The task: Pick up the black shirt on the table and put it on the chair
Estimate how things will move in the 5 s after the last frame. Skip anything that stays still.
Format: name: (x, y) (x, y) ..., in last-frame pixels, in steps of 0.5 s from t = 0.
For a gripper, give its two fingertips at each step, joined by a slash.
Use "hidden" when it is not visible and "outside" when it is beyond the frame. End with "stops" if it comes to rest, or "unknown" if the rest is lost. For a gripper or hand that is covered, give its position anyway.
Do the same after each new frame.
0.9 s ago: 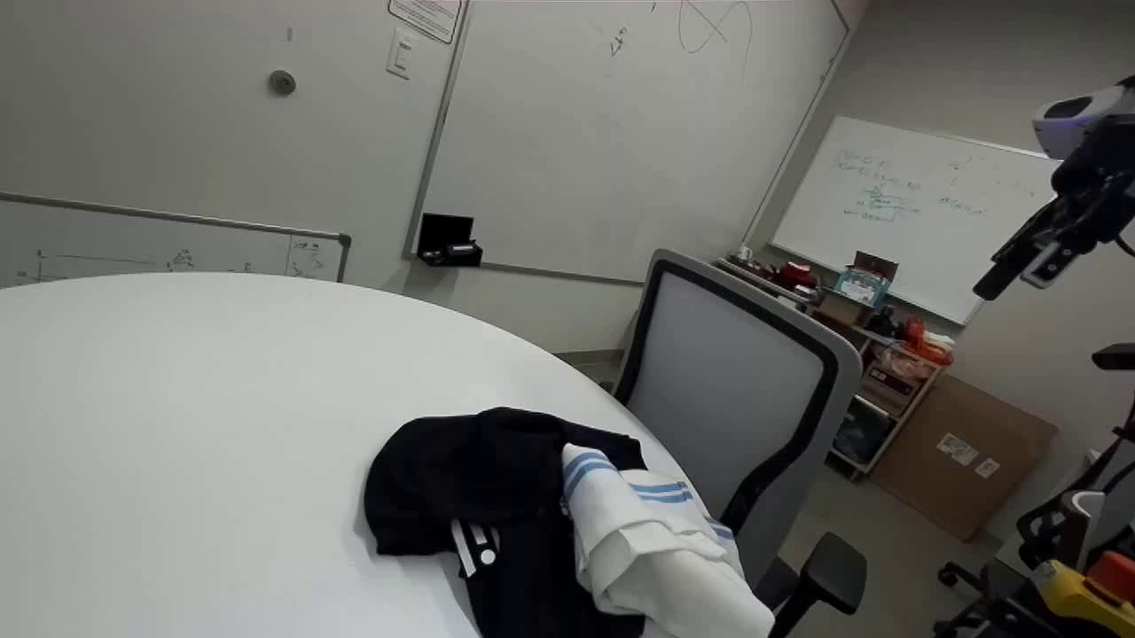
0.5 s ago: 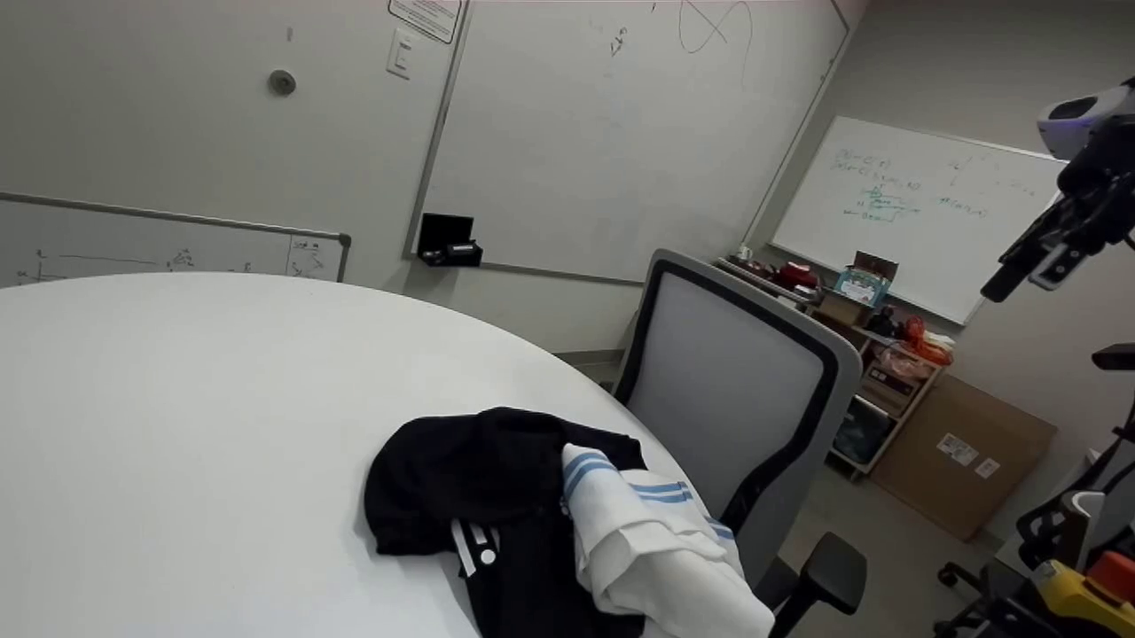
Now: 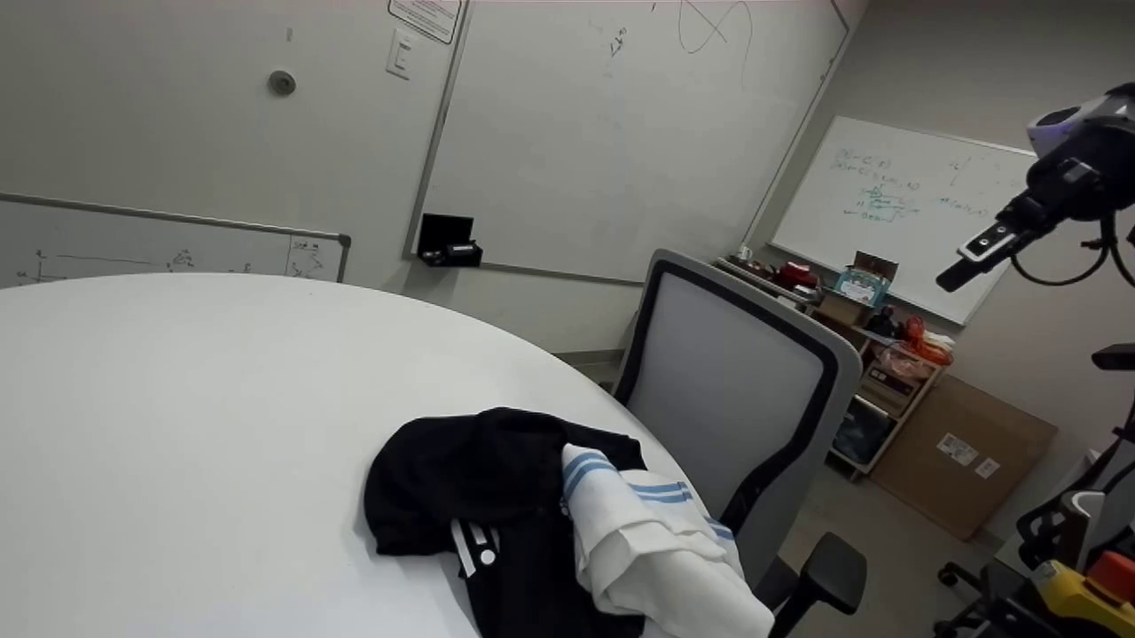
black shirt: (505, 516) (505, 516) (505, 516) (505, 516) (505, 516) (505, 516) (505, 516) (505, 516) (509, 511) (518, 501) (527, 490)
gripper: (941, 288)/(961, 261) (847, 299)/(822, 268) (783, 363)/(736, 332) (733, 413)/(679, 381) (687, 420)/(633, 386) (667, 451)/(612, 418) (650, 465)/(593, 431) (632, 466)/(588, 439) (609, 461)/(598, 454) (604, 449)/(603, 449) (622, 374)/(621, 373)

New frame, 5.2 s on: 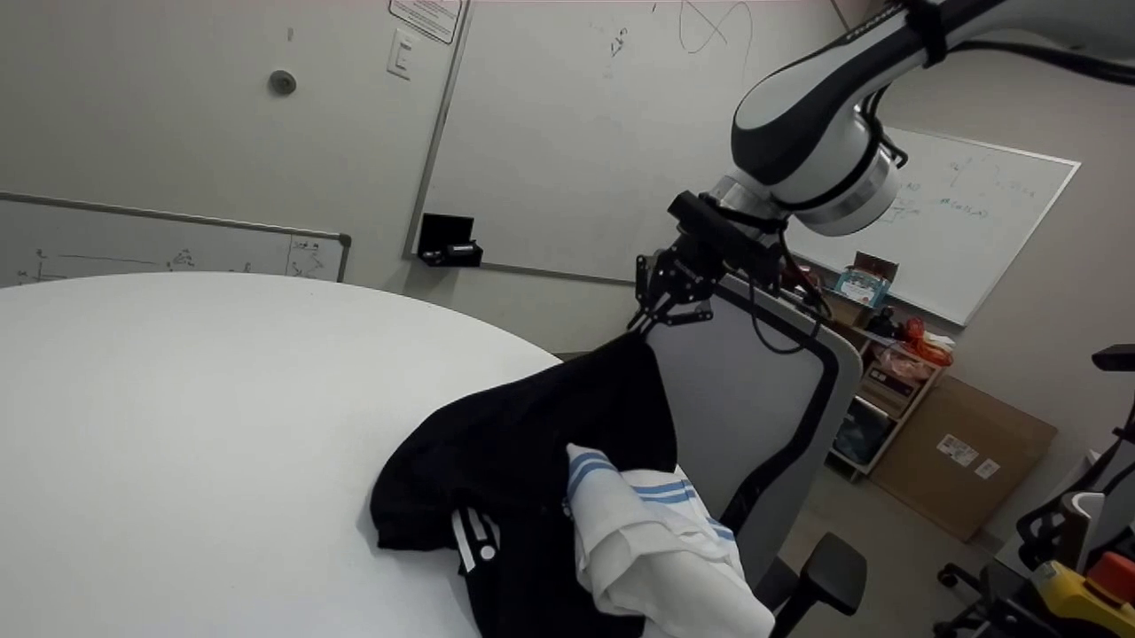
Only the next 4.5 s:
black shirt: (530, 486) (536, 452) (554, 403) (585, 327) (624, 252) (661, 216) (700, 211) (724, 243) (711, 291) (661, 333)
white towel with blue stripes: (661, 551) (663, 551) (662, 549) (655, 537) (646, 518) stops
gripper: (631, 339)/(630, 338) (630, 242)/(630, 241) (637, 137)/(636, 136) (679, 60)/(679, 59) outside outside (841, 7)/(841, 6) (881, 86)/(881, 86) (880, 182)/(877, 171) (871, 211)/(860, 184)

